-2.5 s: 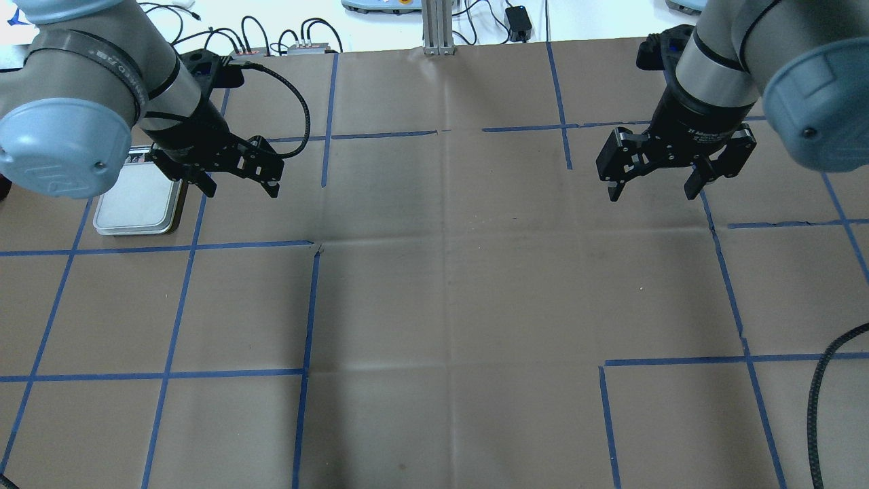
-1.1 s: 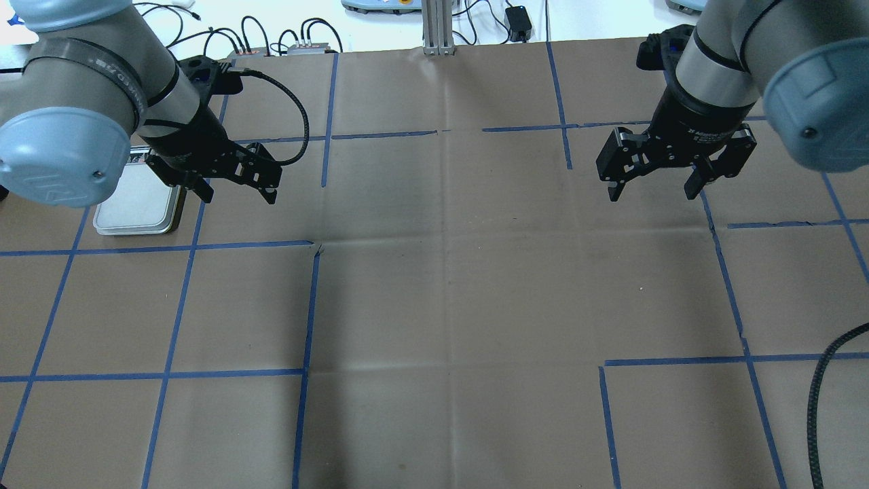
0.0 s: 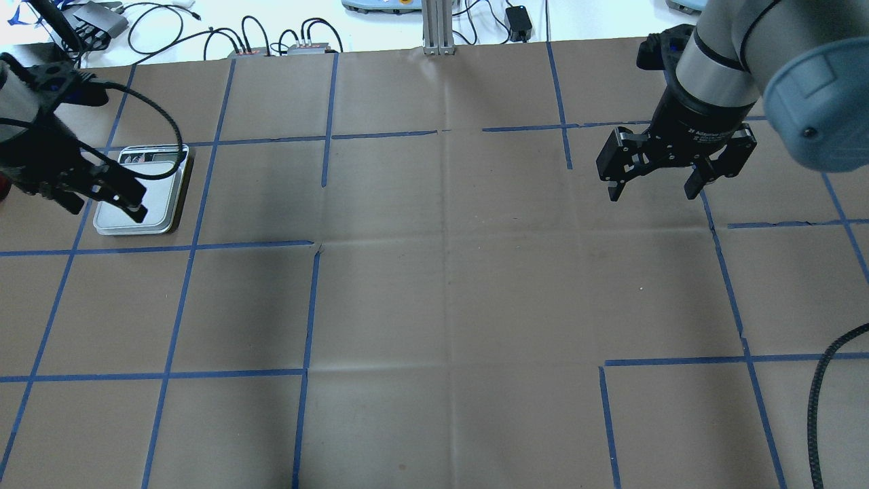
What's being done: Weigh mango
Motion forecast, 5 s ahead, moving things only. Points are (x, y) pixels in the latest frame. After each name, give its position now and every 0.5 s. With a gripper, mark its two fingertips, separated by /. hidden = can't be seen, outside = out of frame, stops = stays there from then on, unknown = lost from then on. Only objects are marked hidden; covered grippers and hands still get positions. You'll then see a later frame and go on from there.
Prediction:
red and yellow mango: (1, 179) (1, 179) (1, 179) (1, 179) (1, 179) (2, 179) (2, 178) (11, 176) (49, 166) (92, 171) (112, 185)
robot's left gripper: (82, 207)/(142, 215) (7, 212)/(60, 218) outside/(10, 204) outside outside outside outside outside/(5, 171) (21, 155)/(48, 155) (77, 167)/(106, 170) (103, 189)/(132, 190)

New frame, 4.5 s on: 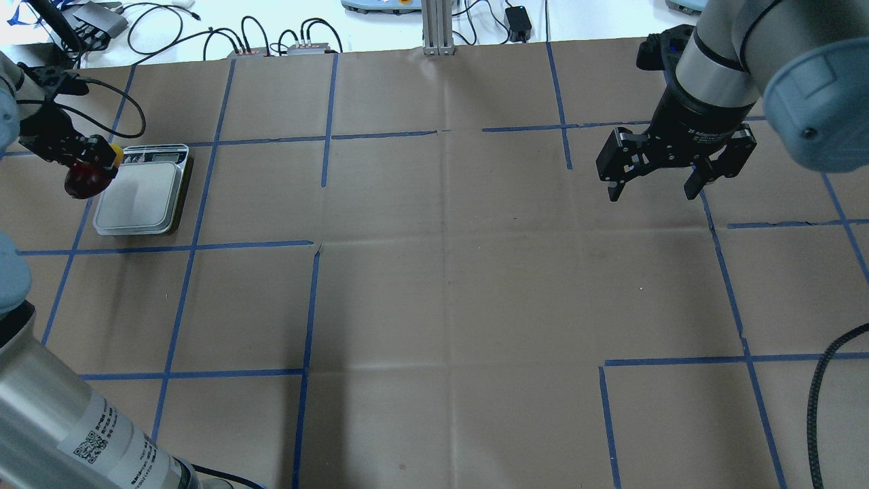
red and yellow mango: (94, 171) (112, 185) (118, 188) stops
robot's left gripper: (78, 168)/(107, 170) (103, 190)/(132, 191) (101, 183)/(134, 184) (79, 168)/(125, 170) (97, 131)/(152, 135) (180, 169)/(244, 167) (195, 185)/(262, 183) (194, 199)/(259, 193) stops

